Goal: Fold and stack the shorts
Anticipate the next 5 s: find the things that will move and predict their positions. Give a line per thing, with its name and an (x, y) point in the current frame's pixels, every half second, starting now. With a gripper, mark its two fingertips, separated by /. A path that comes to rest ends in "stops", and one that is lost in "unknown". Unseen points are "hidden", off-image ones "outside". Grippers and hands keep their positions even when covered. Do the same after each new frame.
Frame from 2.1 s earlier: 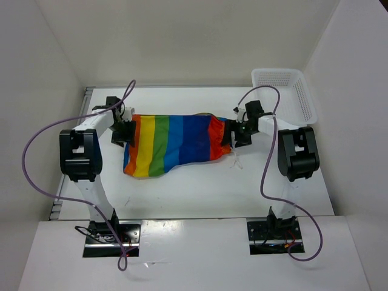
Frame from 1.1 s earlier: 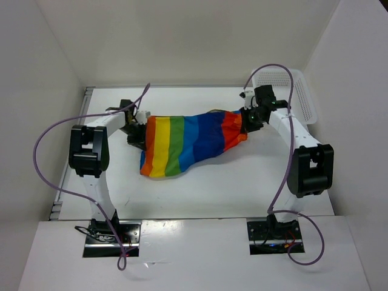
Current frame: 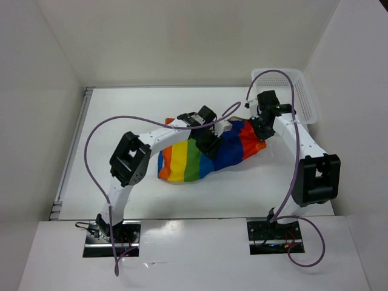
rainbow striped shorts: (207, 150) (210, 158) (207, 160) (206, 160) (204, 160) (199, 159) (193, 162) stops
robot's left gripper: (209, 153)/(215, 158) (219, 171)/(224, 178) (180, 138)/(189, 144) (157, 153)/(167, 156) (173, 154)/(173, 154) (175, 150)/(175, 150) (174, 148)/(174, 148) (170, 145)/(172, 146) (157, 134)/(166, 134) (159, 150)/(168, 149) (157, 156)/(167, 153)
robot's right gripper: (261, 140)/(261, 140) (261, 141)/(261, 141) (261, 140)/(261, 140) (252, 131)/(252, 131) (238, 128)/(238, 128) (196, 149)/(196, 149) (177, 169)/(178, 162) (169, 169)/(172, 153) (176, 179)/(180, 161) (175, 175)/(179, 162) (181, 183)/(184, 167)

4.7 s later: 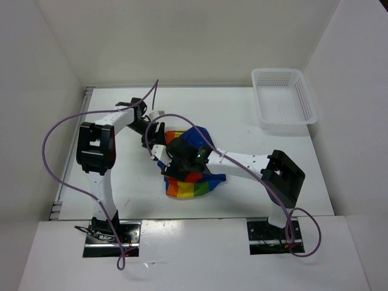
robot's left gripper: (159, 152)/(167, 150) (157, 162)/(168, 159) (163, 161)/(165, 161) (167, 149)/(167, 149) (183, 129)/(183, 129) (180, 132)/(189, 134) (165, 128)/(176, 131) (173, 153)/(183, 156) (178, 159)/(180, 160) (177, 155)/(177, 155) (173, 158)/(173, 158)
robot's right gripper: (176, 176)/(180, 162) (182, 185)/(185, 169) (183, 176)/(184, 175) (184, 171)/(184, 171) (183, 162)/(183, 162) (179, 168)/(182, 149) (197, 112)/(208, 100) (192, 136)/(200, 126) (199, 142)/(199, 142) (197, 131)/(197, 131) (196, 106)/(209, 99)

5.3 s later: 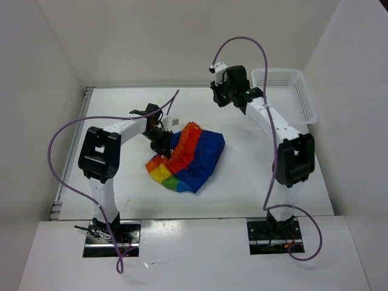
rainbow striped shorts: (188, 158) (188, 158) (186, 154) (182, 149) (182, 149) (181, 147) stops
robot's left gripper: (170, 158)/(170, 158) (169, 158)/(170, 158) (166, 158)/(168, 159) (161, 151)/(168, 152) (169, 125)/(176, 126) (167, 134)/(174, 136) (156, 111)/(170, 115) (149, 149)/(163, 150) (152, 148)/(165, 148) (119, 117)/(137, 119) (102, 133)/(122, 133)
robot's right gripper: (213, 100)/(214, 100) (213, 155)/(213, 155) (213, 137)/(213, 137) (207, 122)/(207, 122) (194, 145)/(194, 145) (208, 170)/(208, 170) (203, 147)/(214, 137) (201, 151)/(212, 148) (200, 153)/(213, 149) (227, 110)/(246, 96) (257, 129)/(280, 119)

